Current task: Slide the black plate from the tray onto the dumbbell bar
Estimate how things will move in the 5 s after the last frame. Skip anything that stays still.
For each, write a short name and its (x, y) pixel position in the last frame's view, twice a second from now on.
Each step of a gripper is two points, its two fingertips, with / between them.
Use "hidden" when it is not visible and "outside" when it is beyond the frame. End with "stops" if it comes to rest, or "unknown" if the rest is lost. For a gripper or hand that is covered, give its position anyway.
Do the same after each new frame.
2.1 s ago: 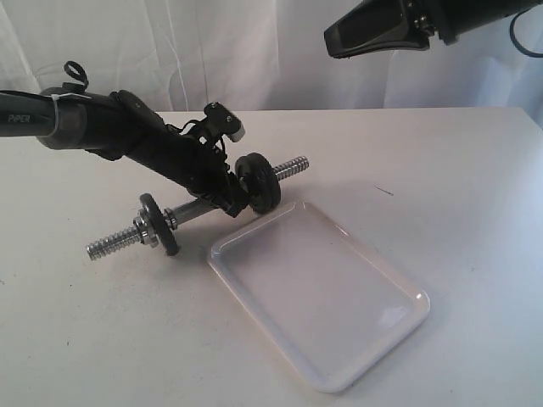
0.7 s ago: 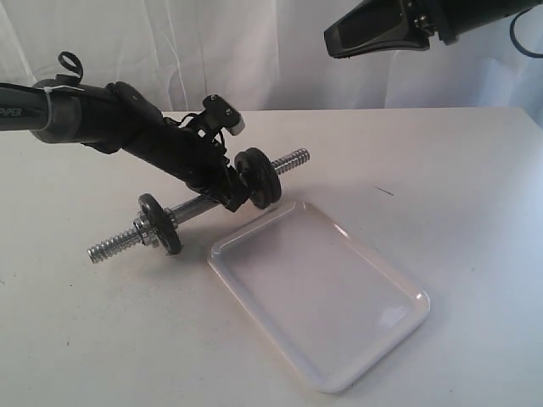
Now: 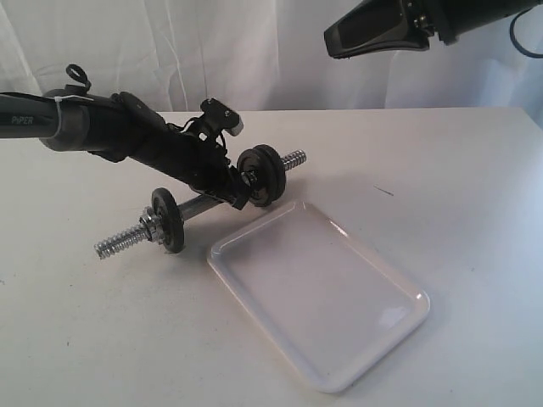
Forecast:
robot's left gripper: (241, 185)/(256, 196) (241, 185)/(257, 196) (241, 139)/(264, 155) (210, 129)/(212, 130) (118, 75)/(121, 76) (9, 194)/(13, 194) (10, 196)/(14, 196) (10, 196)/(14, 196) (10, 196)/(14, 196) (10, 195)/(13, 196) outside
robot's right gripper: (326, 49)/(326, 49) (326, 49)/(326, 49) (326, 49)/(326, 49) (329, 54)/(329, 54) (391, 98)/(391, 98) (465, 203)/(465, 203) outside outside outside stops

